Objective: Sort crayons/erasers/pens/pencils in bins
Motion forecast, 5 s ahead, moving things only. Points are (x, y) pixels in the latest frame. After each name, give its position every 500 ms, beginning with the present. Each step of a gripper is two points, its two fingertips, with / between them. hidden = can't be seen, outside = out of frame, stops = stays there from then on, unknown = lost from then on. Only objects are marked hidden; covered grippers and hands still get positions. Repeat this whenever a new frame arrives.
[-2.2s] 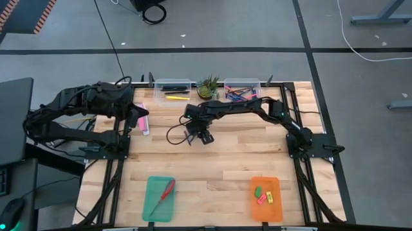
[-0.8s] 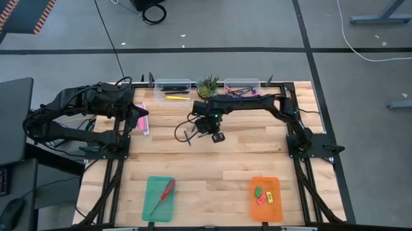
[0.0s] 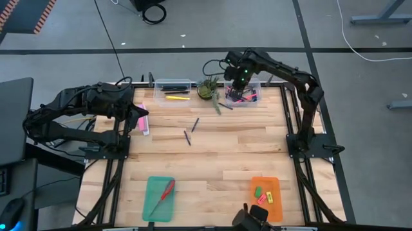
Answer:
clear plastic bin of crayons: (243, 92) (243, 92) (243, 92) (243, 92) (246, 93) (246, 94) (243, 96) (242, 97) (247, 97) (256, 96) (259, 95)
robot's left gripper: (148, 112)/(149, 113) (147, 110)/(148, 110) (147, 109)/(148, 110) (147, 109)/(148, 110) (147, 108)/(148, 109) (147, 109)/(148, 110) (148, 109)/(148, 110) (150, 109)/(150, 109) (152, 110)/(152, 110) (160, 109)/(161, 109) (165, 103)/(165, 104)
robot's right gripper: (235, 91)/(235, 90) (222, 106)/(224, 102) (226, 118)/(230, 115) (220, 105)/(225, 105) (227, 103)/(231, 103) (226, 103)/(231, 102) (219, 96)/(224, 96) (217, 92)/(222, 92) (221, 95)/(226, 95) (235, 99)/(239, 97) (223, 100)/(225, 96)

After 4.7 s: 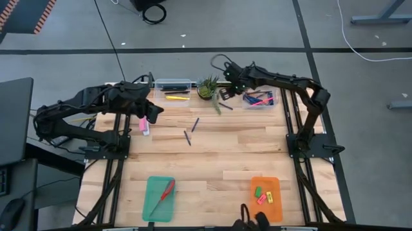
robot's left gripper: (163, 109)/(163, 110) (164, 102)/(165, 103) (165, 105)/(166, 106) (165, 105)/(166, 106) (167, 101)/(167, 102) (167, 99)/(167, 99) (167, 102)/(168, 103) (169, 101)/(169, 102) (169, 105)/(169, 105) stops
robot's right gripper: (229, 94)/(234, 93) (223, 100)/(225, 96) (219, 104)/(221, 100) (222, 105)/(224, 101) (226, 109)/(227, 105) (225, 108)/(225, 108) (224, 93)/(224, 93) (221, 109)/(224, 107) (224, 110)/(226, 108) (225, 112)/(227, 110) (225, 113)/(226, 112)

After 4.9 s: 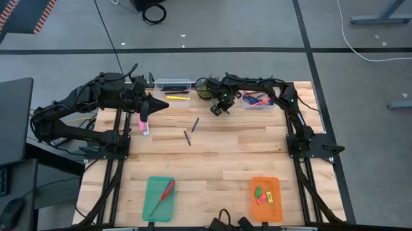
dark crayon: (224, 109) hidden hidden hidden (256, 98) (255, 99) (255, 99) hidden (255, 99) stops
robot's left gripper: (169, 105)/(169, 105) (169, 105)/(169, 105) (169, 105)/(169, 105) (169, 103)/(169, 104) (168, 98)/(169, 98) (168, 92)/(169, 93) (166, 93)/(167, 94) (156, 99)/(157, 100) (162, 106)/(166, 110) (186, 111)/(193, 117) (185, 125)/(193, 130)
robot's right gripper: (225, 113)/(226, 112) (223, 111)/(224, 110) (226, 105)/(227, 104) (248, 87)/(249, 87) (257, 94)/(259, 94) (246, 95)/(252, 93) (203, 107)/(205, 102) (191, 116)/(195, 111) (205, 100)/(210, 96) (233, 84)/(239, 80) (254, 80)/(259, 75)

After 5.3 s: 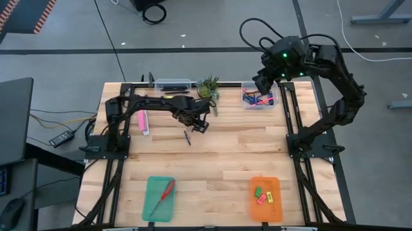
blue crayon: (195, 124) (195, 124) hidden hidden hidden (217, 101) (225, 84) (227, 81) (227, 81) (227, 82) hidden
robot's left gripper: (190, 123)/(197, 127) (189, 124)/(196, 128) (192, 127)/(196, 130) (193, 128)/(195, 129) (199, 125)/(200, 126) (213, 107)/(214, 107) (224, 90)/(224, 90) (227, 85)/(227, 85) (227, 86)/(227, 87) (227, 86)/(227, 87) (223, 91)/(225, 93)
robot's right gripper: (253, 79)/(258, 74) (252, 78)/(257, 73) (252, 78)/(257, 73) (252, 78)/(257, 73) (253, 79)/(258, 73) (254, 74)/(259, 71) (230, 75)/(232, 72) (223, 76)/(226, 73) (221, 77)/(225, 74) (222, 77)/(223, 76) (230, 75)/(231, 74)

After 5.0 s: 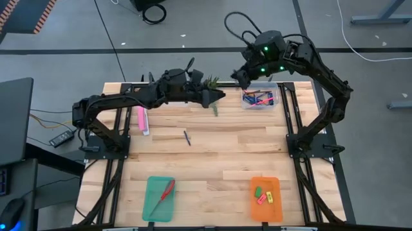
dark blue crayon: (187, 138) (187, 138) (187, 138) (187, 138) (187, 138) (188, 138) (188, 138) (189, 138) (202, 126) (219, 111) (236, 96)
robot's left gripper: (223, 91)/(225, 93) (202, 100)/(205, 103) (180, 111)/(187, 113) (182, 120)/(189, 120) (183, 132)/(191, 131) (183, 142)/(191, 141) (185, 141)/(191, 140) (187, 139)/(190, 139) (189, 138)/(190, 139) (209, 127)/(210, 127) (235, 96)/(235, 97)
robot's right gripper: (230, 75)/(231, 74) (251, 87)/(252, 86) (256, 90)/(257, 89) (258, 85)/(260, 83) (252, 90)/(256, 87) (252, 90)/(254, 87) (259, 86)/(262, 83) (258, 85)/(261, 82) (258, 80)/(262, 78) (256, 83)/(259, 82) (257, 83)/(258, 82)

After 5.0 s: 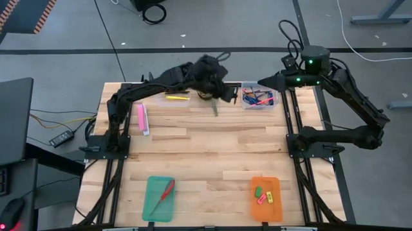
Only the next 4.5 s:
dark blue crayon: (236, 96) (237, 95) (239, 94) (240, 94) hidden hidden hidden (269, 91) (267, 93) (264, 94)
robot's left gripper: (235, 96)/(235, 97) (239, 92)/(239, 93) (239, 94)/(240, 94) (239, 94)/(240, 94) (217, 98)/(220, 100) (193, 93)/(196, 95) stops
robot's right gripper: (257, 83)/(258, 82) (239, 86)/(241, 85) (236, 87)/(238, 85) (237, 87)/(238, 86) (248, 83)/(249, 83) (256, 89)/(258, 88) (272, 87)/(278, 85) (268, 86)/(272, 85) (272, 91)/(276, 90) (270, 89)/(275, 87)

